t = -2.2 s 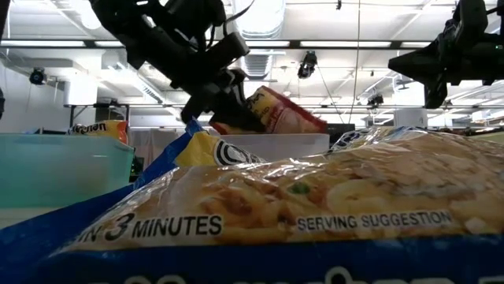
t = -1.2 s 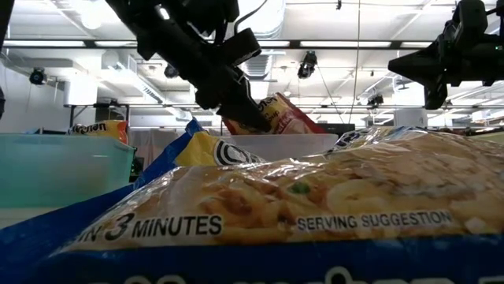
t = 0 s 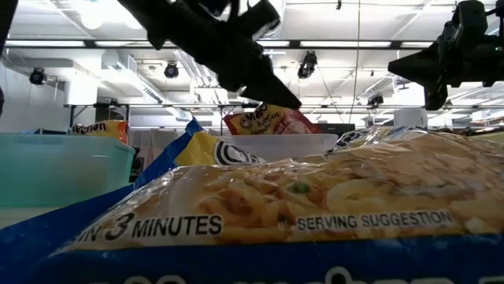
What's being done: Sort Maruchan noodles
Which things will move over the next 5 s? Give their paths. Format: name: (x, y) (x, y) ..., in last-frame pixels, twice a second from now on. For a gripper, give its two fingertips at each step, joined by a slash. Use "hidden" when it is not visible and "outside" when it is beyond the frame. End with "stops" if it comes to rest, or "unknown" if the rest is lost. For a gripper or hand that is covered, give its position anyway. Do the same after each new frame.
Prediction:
robot's left gripper: (296, 105)/(298, 107) (291, 132)/(293, 137) (289, 143)/(291, 149) (286, 109)/(288, 113) (215, 67)/(214, 63) (184, 49)/(181, 42) (179, 64)/(175, 57) (183, 74)/(183, 70) (184, 79)/(185, 77) stops
robot's right gripper: (390, 76)/(390, 76) (390, 76)/(390, 76) (390, 76)/(390, 76) (390, 76)/(390, 76) (390, 76)/(390, 77) (390, 76)/(390, 77) (390, 69)/(390, 70) (390, 54)/(390, 55) (388, 57)/(388, 57) (386, 54)/(386, 55) (384, 43)/(384, 43)

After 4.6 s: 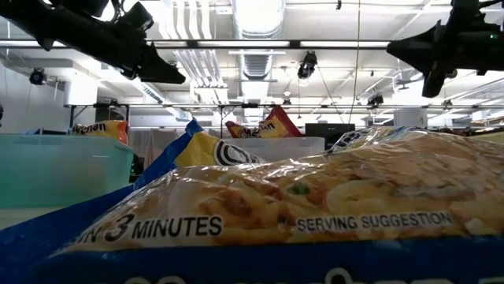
robot's left gripper: (183, 82)/(185, 80) (183, 82)/(184, 80) (180, 86)/(182, 85) (178, 87)/(181, 87) (177, 91)/(179, 90) stops
robot's right gripper: (385, 57)/(385, 57) (380, 45)/(380, 46) (358, 69)/(359, 70) (372, 107)/(383, 111) (389, 147)/(404, 147) (400, 167)/(414, 165) (400, 168)/(413, 167) (384, 175)/(398, 175) (378, 162)/(391, 163) (386, 178)/(399, 177) (378, 185)/(390, 185)

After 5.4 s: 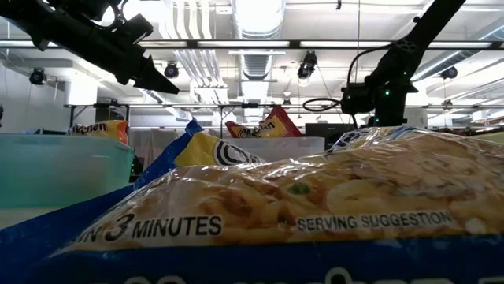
orange ramen packet: hidden hidden hidden hidden (295, 112) (282, 94) (277, 86) (278, 83) (276, 77) (272, 70) (266, 73)
robot's left gripper: (176, 91)/(178, 92) (177, 89)/(180, 89) (187, 74)/(187, 71) (200, 75)/(200, 73) (215, 82)/(217, 79) (224, 81)/(228, 74) (236, 78)/(242, 68) (256, 80)/(262, 68) (263, 71)/(267, 56) (264, 68)/(266, 60) (263, 71)/(264, 70)
robot's right gripper: (379, 183)/(380, 183) (369, 158)/(369, 158) (357, 142)/(357, 142) (333, 127)/(333, 128) (299, 90)/(299, 90) (288, 72)/(288, 72) (284, 64)/(284, 64) (283, 61)/(283, 61) (281, 54)/(281, 54) (279, 48)/(279, 48) (283, 52)/(282, 54)

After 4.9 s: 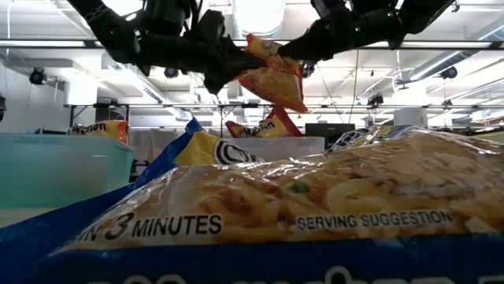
orange ramen packet: (272, 73) (239, 69) (206, 65) (168, 61) (128, 56) (126, 61) (104, 58) (101, 84) (97, 100) (106, 125) (118, 136)
orange ramen packet: (98, 155) (98, 155) (98, 155) (98, 155) (98, 155) (98, 155) (98, 155) (98, 155) hidden hidden (79, 155)
green plastic container: (60, 170) (60, 170) (60, 170) (60, 170) (60, 170) (60, 170) (60, 170) (60, 170) (61, 170) (88, 170) (105, 170)
robot's left gripper: (264, 68)/(264, 67) (260, 73)/(260, 72) (216, 62)/(215, 60) (148, 46)/(147, 44) (118, 44)/(116, 41) (121, 47)/(119, 45) (98, 43)/(96, 40) (96, 67)/(94, 65) (91, 85)/(90, 82) (113, 117)/(113, 115) (116, 121)/(115, 117)
robot's right gripper: (281, 50)/(279, 51) (317, 76)/(318, 77) (346, 88)/(352, 86) (356, 84)/(364, 81) (349, 86)/(357, 85) (358, 81)/(365, 78) stops

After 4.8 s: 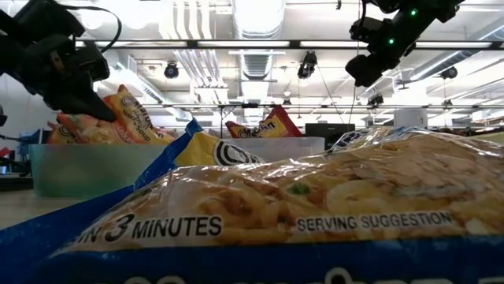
orange ramen packet: (115, 133) (122, 141) (128, 148) (128, 148) (129, 148) (129, 148) (130, 149) (130, 143) (122, 126) (98, 142) (92, 145)
orange ramen packet: (79, 155) (79, 155) (79, 155) (79, 155) (79, 155) (79, 155) (79, 155) (79, 155) (75, 154) (43, 152) (33, 153)
green plastic container: (105, 170) (105, 170) (105, 170) (105, 170) (105, 170) (105, 170) (105, 170) (105, 170) (103, 170) (80, 170) (73, 170)
robot's left gripper: (114, 125)/(113, 123) (128, 100)/(125, 88) (136, 99)/(135, 88) (138, 118)/(142, 106) (141, 132)/(147, 123) (137, 140)/(141, 131) (128, 157)/(132, 152) (129, 147)/(130, 147) (127, 114)/(127, 114) (101, 143)/(102, 143) (91, 143)/(93, 142)

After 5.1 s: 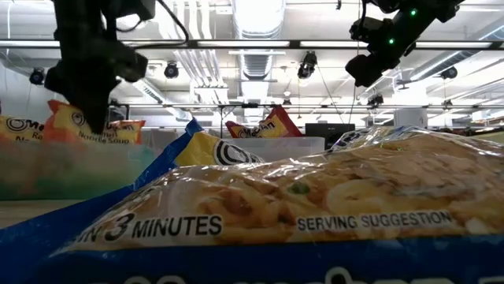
orange ramen packet: (91, 146) (89, 149) (89, 149) (89, 149) (89, 149) (89, 149) (103, 150) (111, 149) (98, 148) (100, 152) (102, 153)
orange ramen packet: (31, 153) (31, 153) (31, 153) (31, 153) (31, 153) (31, 153) (46, 152) (91, 151) (104, 156) (99, 156) (99, 156)
green plastic container: (72, 170) (71, 170) (71, 170) (71, 170) (71, 170) (71, 170) (77, 167) (86, 164) (73, 164) (75, 169) (76, 170)
robot's left gripper: (96, 133)/(97, 132) (90, 123)/(91, 123) (110, 106)/(111, 105) (123, 109)/(123, 106) (117, 143)/(114, 139) (108, 159)/(102, 159) (87, 162)/(87, 162) (37, 158)/(37, 158) (21, 154)/(21, 154) (28, 153)/(11, 151) (77, 109)/(57, 108)

